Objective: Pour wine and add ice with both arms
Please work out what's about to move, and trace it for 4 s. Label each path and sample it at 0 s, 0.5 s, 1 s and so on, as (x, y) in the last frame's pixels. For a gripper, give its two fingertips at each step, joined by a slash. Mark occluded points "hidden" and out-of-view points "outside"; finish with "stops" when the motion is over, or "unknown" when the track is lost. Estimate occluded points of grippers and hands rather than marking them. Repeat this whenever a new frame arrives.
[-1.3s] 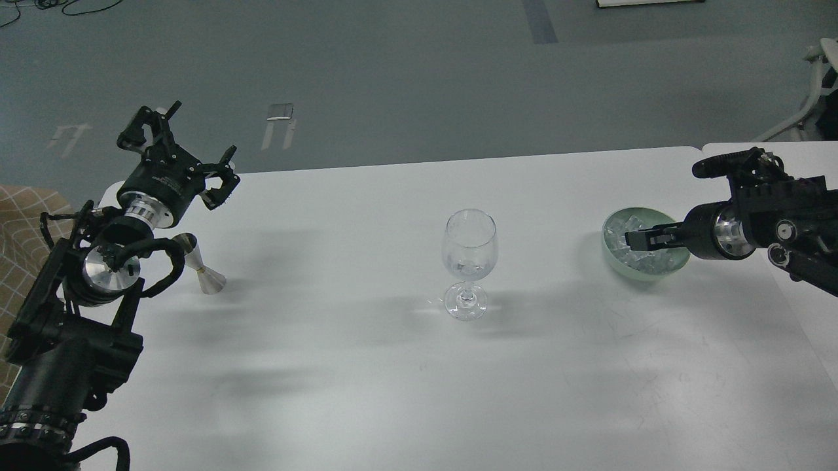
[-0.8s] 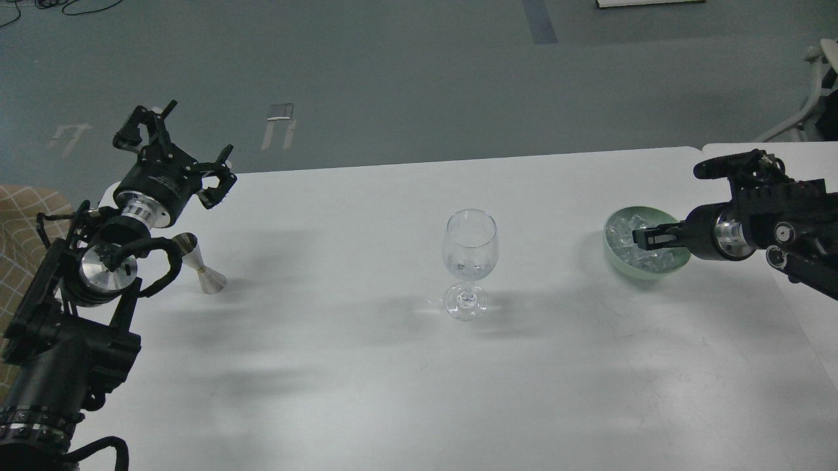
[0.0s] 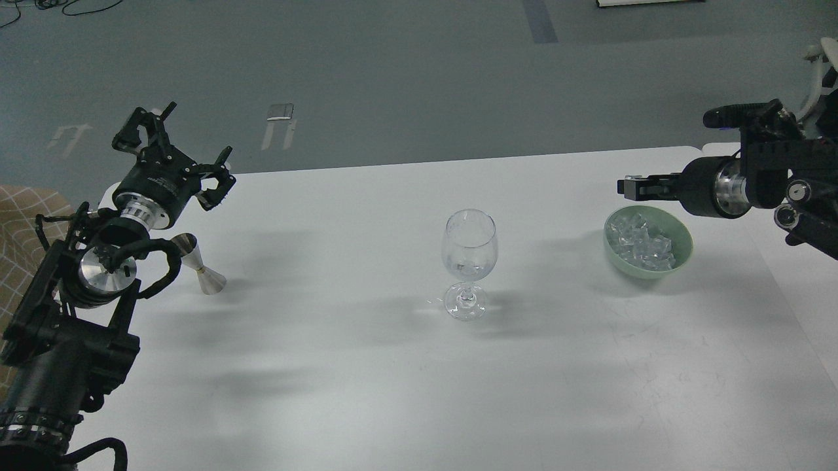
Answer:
clear ice cube: (630, 182) (567, 139) (496, 148) (465, 177) (465, 199) (465, 221) (467, 262) stops
robot's right gripper: (621, 189)/(637, 187) (555, 132)/(570, 130) (485, 162)/(500, 157) (454, 192)/(469, 184) (462, 205)/(481, 195) (455, 208)/(490, 190) (437, 105)/(485, 94) outside outside/(554, 27)

